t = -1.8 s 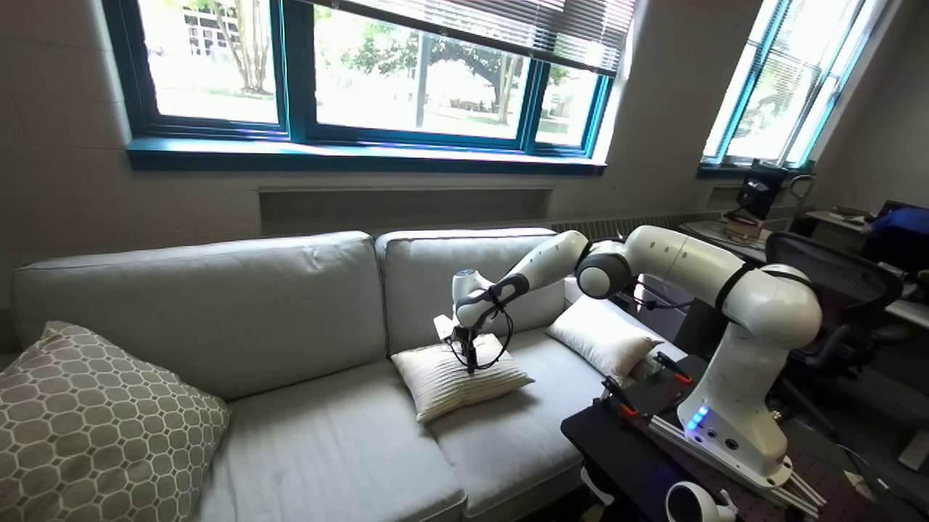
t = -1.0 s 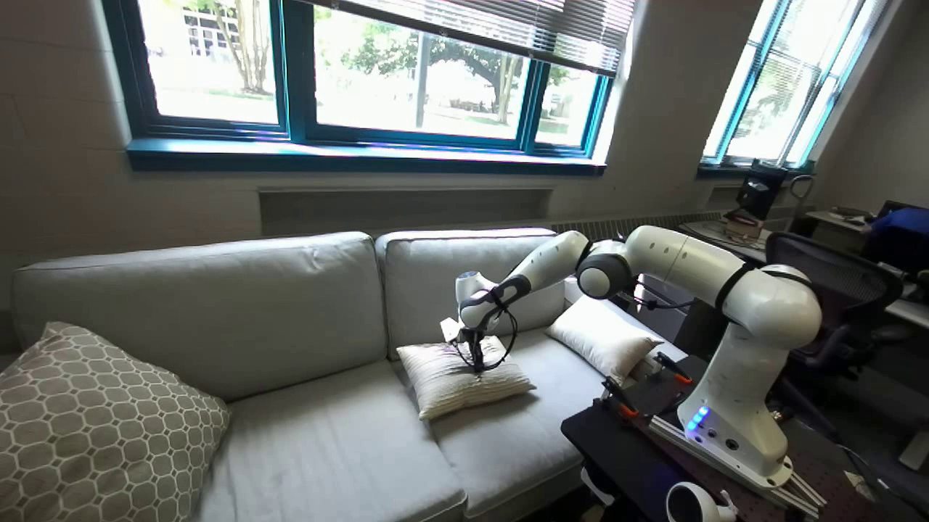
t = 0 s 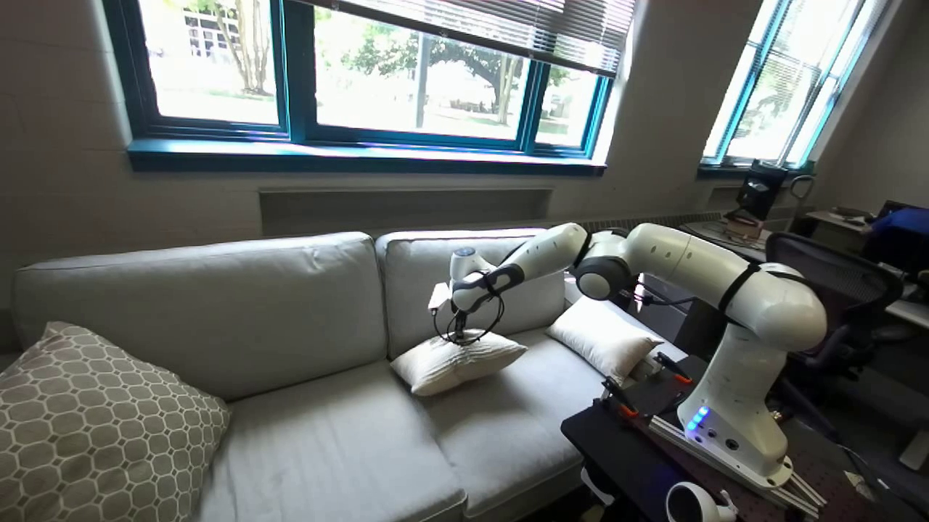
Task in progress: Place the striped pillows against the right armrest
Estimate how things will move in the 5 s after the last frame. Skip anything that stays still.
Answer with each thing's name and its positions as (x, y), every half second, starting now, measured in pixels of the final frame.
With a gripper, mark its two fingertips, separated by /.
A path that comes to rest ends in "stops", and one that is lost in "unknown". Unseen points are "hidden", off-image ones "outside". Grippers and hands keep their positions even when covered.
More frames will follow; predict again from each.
white striped pillow: (457, 361) (470, 331) (492, 335) (538, 372) (572, 373) (602, 358) (626, 350) (649, 335) (653, 330) (648, 321) (641, 312)
gripper: (460, 335)/(460, 334) (470, 302)/(471, 301) (494, 310)/(496, 310) (542, 354)/(543, 353) (576, 351)/(578, 350) (612, 328)/(614, 328) (638, 320)/(640, 320) (653, 314)/(655, 313) (661, 305)/(663, 305) (622, 293)/(623, 292) (621, 284)/(622, 283)

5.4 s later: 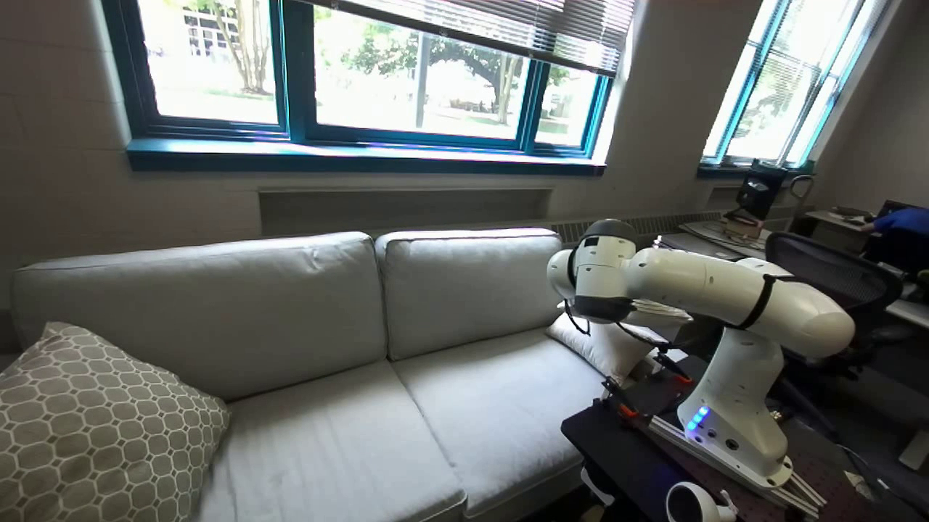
white striped pillow: (636, 304) (612, 313) (589, 321) (579, 327) (580, 330) (576, 331) (567, 327) (581, 321) (621, 328) (651, 332) (675, 334)
gripper: (626, 278)/(627, 276) (617, 282)/(618, 280) (592, 298)/(593, 297) (578, 309)/(579, 308) (584, 311)/(585, 311) (580, 315)/(581, 315) (570, 305)/(572, 305) (583, 295)/(585, 296) (623, 298)/(625, 299) (661, 303)/(662, 303) (670, 303)/(672, 303)

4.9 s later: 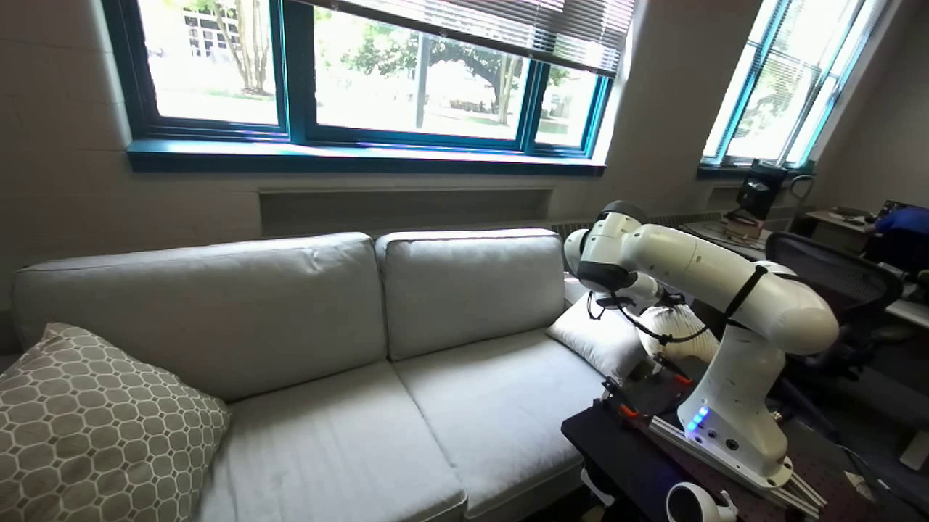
white striped pillow: (676, 335) (664, 327) (652, 319) (644, 316) (637, 315) (627, 316) (577, 355) (530, 391) (493, 418) (481, 423) (498, 412)
gripper: (670, 304)/(672, 303) (663, 297)/(665, 296) (639, 289)/(641, 288) (630, 285)/(632, 285) (622, 283)/(623, 282) (619, 283)/(621, 283) (615, 284)/(628, 277) (582, 289)/(601, 274) (580, 290)/(599, 276) (568, 314)/(583, 297) (535, 318)/(548, 299)

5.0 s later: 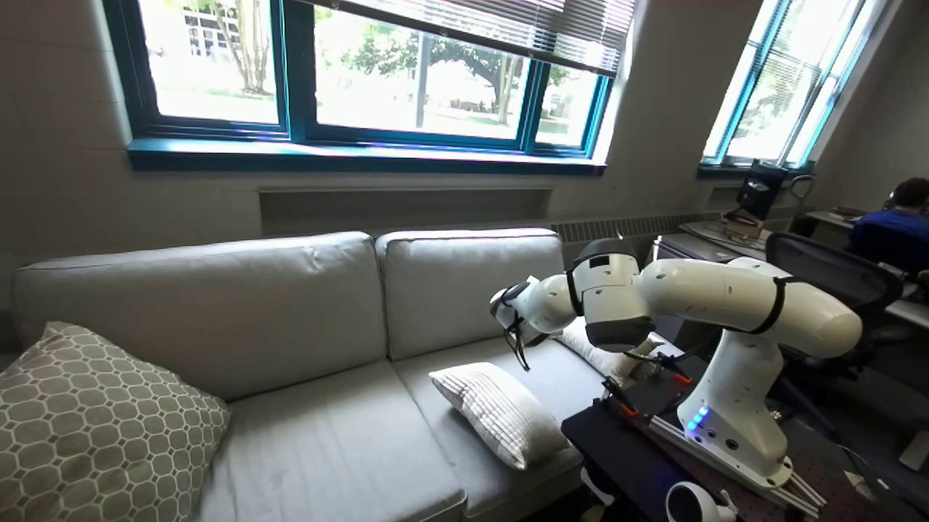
white striped pillow: (498, 412) (492, 419) (492, 419) (492, 419) (492, 419) (492, 419) (492, 419) (496, 415) (500, 411) (505, 404) (513, 386)
gripper: (535, 318)/(548, 299) (532, 318)/(547, 301) (547, 326)/(560, 309) (540, 334)/(552, 319) (488, 333)/(499, 322) (444, 339)/(459, 334) (444, 346)/(460, 342) (445, 393)/(463, 387) (460, 409)/(478, 398) (480, 380)/(495, 367) (511, 359)/(517, 354)

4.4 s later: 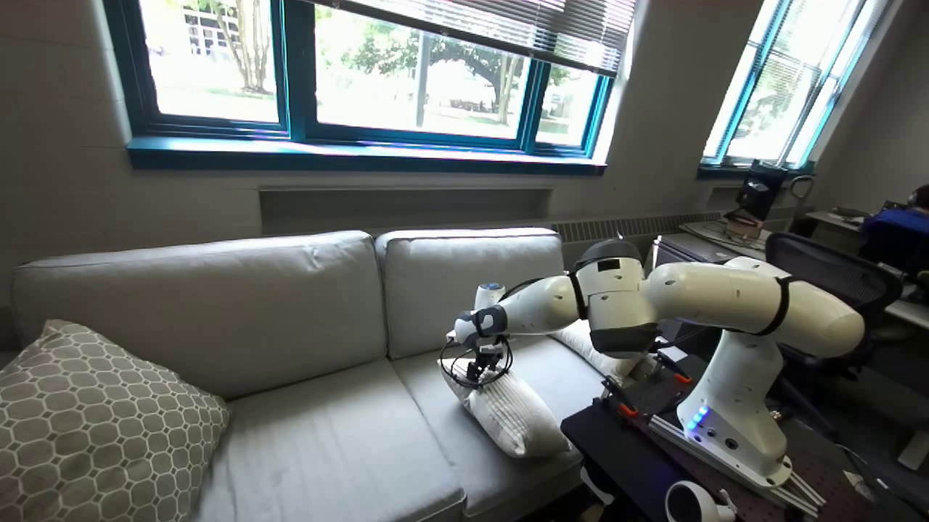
white striped pillow: (504, 407) (512, 389) (519, 371) (522, 351) (517, 342) (532, 338) (552, 335) (557, 336) (570, 340) stops
gripper: (474, 385)/(490, 372) (505, 364)/(513, 358) (518, 338)/(520, 337) (520, 312)/(522, 311) (510, 310)/(512, 309) (534, 308)/(536, 307) (570, 309)/(571, 309) (565, 310)/(566, 309) (584, 312)/(586, 311) (590, 318)/(599, 310) (579, 304)/(596, 292)

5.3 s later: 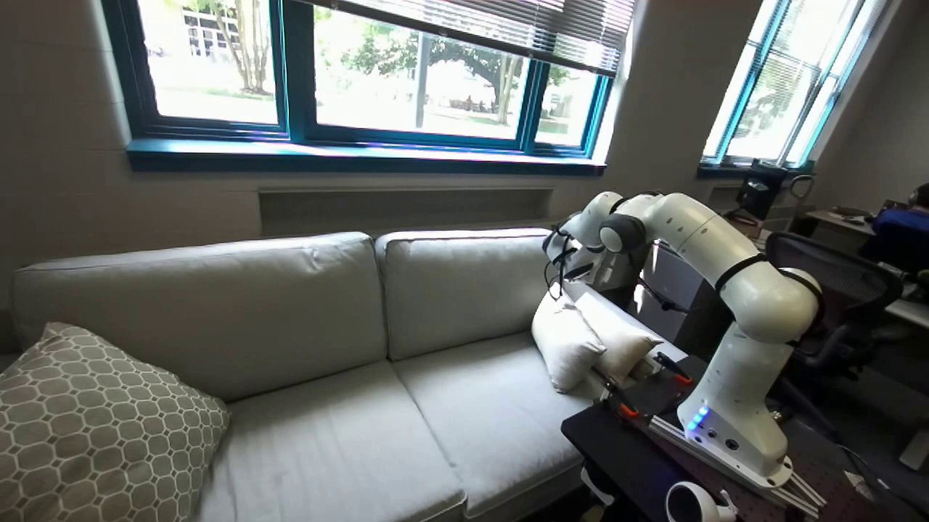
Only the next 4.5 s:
gripper: (573, 278)/(591, 268) (545, 262)/(564, 256) (499, 264)/(516, 262) (469, 281)/(481, 278) (467, 311)/(472, 310) (502, 330)/(510, 333) (521, 339)/(532, 343) (543, 344)/(558, 348) (554, 344)/(568, 349) (548, 333)/(561, 338)

